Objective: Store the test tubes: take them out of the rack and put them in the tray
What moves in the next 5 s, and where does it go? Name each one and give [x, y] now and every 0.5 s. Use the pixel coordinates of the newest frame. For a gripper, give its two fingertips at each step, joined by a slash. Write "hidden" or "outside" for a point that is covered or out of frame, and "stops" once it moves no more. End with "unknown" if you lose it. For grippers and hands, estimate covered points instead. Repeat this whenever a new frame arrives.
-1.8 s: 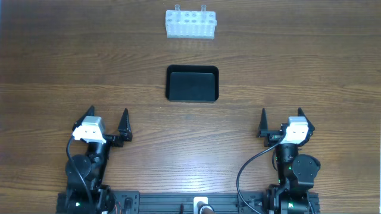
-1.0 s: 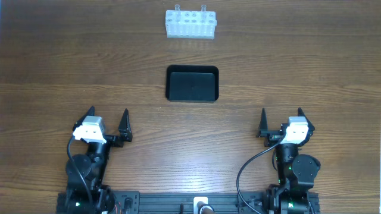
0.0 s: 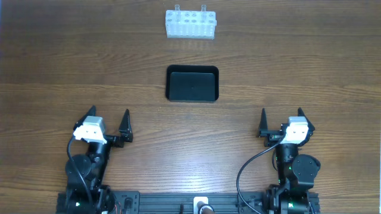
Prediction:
robot's left gripper: [97, 107]/[127, 110] [119, 97]/[147, 112] [131, 51]/[161, 64] [144, 22]/[177, 27] [149, 21]/[180, 23] [158, 24]/[187, 26] [166, 20]/[193, 21] [168, 16]/[196, 18] [171, 13]/[198, 14] [171, 12]/[197, 13] [173, 13]/[194, 14]

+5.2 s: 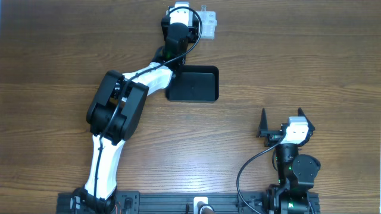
robot's left gripper: [174, 13]/[193, 14] [174, 13]/[190, 14] [173, 14]/[187, 14] [175, 14]/[185, 14] [175, 14]/[182, 14] [176, 13]/[182, 13] [176, 14]/[181, 14] [177, 14]/[180, 14] [177, 14]/[180, 14] [177, 12]/[180, 12] [176, 10]/[179, 10]

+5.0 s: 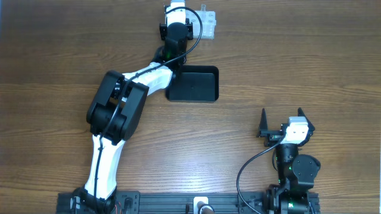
clear test tube: hidden hidden hidden hidden hidden [177, 74] [177, 81] [178, 83] [177, 85] [174, 85] [173, 85]
robot's left gripper: [176, 10]/[179, 10] [177, 8]/[180, 7] outside [174, 11]/[178, 11] [172, 43]/[175, 43] [174, 56]/[177, 56] [174, 66]/[177, 66] [175, 69]/[178, 69] [172, 67]/[183, 66] outside outside

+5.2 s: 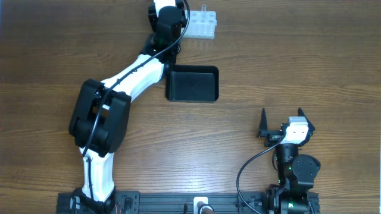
robot's left gripper: outside [168, 3]/[184, 2] [173, 6]/[186, 7] [172, 5]/[185, 5] [174, 5]/[183, 5] [176, 6]/[181, 6] [177, 7]/[180, 7] [177, 7]/[180, 7] [179, 5]/[182, 5] outside outside

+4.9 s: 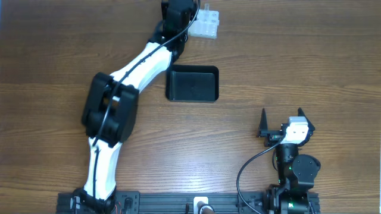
clear test tube: hidden hidden [177, 63] [179, 73] [182, 79] [182, 82] [180, 84] [179, 85] stops
robot's left gripper: outside outside [176, 46]/[180, 47] [179, 59]/[182, 59] [182, 66]/[185, 66] [180, 67]/[183, 67] [180, 71]/[183, 71] [175, 72]/[187, 72] [159, 42]/[191, 39] [107, 38]/[149, 33] [33, 53]/[76, 46]

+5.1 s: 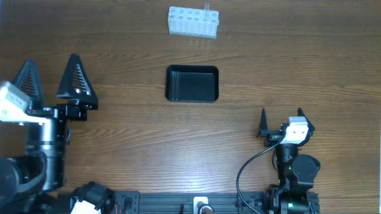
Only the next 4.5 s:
robot's left gripper: [30, 57]/[74, 51] [50, 67]/[93, 62] [75, 84]/[113, 82] [86, 93]/[122, 93] [87, 108]/[120, 110] [80, 108]/[114, 108] [82, 109]/[113, 106] stops

